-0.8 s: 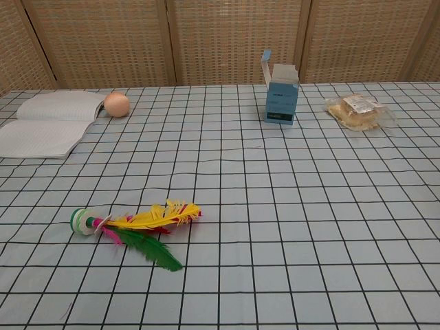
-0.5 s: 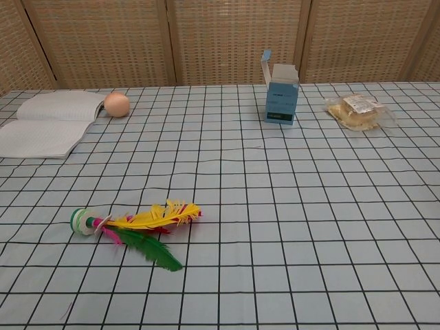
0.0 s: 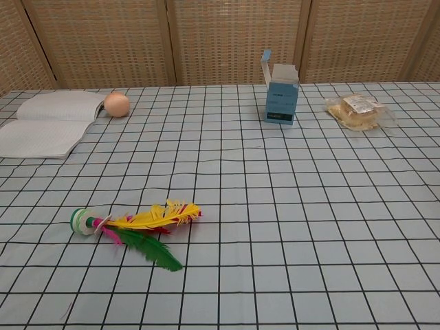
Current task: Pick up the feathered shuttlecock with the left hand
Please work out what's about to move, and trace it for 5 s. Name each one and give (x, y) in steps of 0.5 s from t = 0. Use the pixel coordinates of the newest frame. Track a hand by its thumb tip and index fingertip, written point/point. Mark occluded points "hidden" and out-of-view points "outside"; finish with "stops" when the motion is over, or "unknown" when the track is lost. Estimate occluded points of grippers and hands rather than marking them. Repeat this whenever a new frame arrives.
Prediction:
left robot hand: outside outside (14, 166)/(27, 139) (88, 188)/(96, 166) (151, 207)/(154, 190) (154, 212)/(157, 196) (157, 218)/(160, 202) (163, 226)/(166, 210) (164, 228)/(166, 212) (161, 229)/(165, 213) (161, 222)/(162, 209)

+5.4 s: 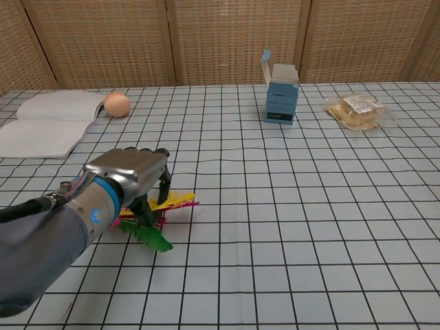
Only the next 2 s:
colorful feathered shuttlecock: (136, 218) (133, 181) (125, 148) (112, 142) (111, 142)
left robot hand: (160, 214)/(159, 204) (144, 173)/(146, 160) (122, 145)/(123, 128) (104, 141)/(102, 123) (93, 140)/(94, 88)

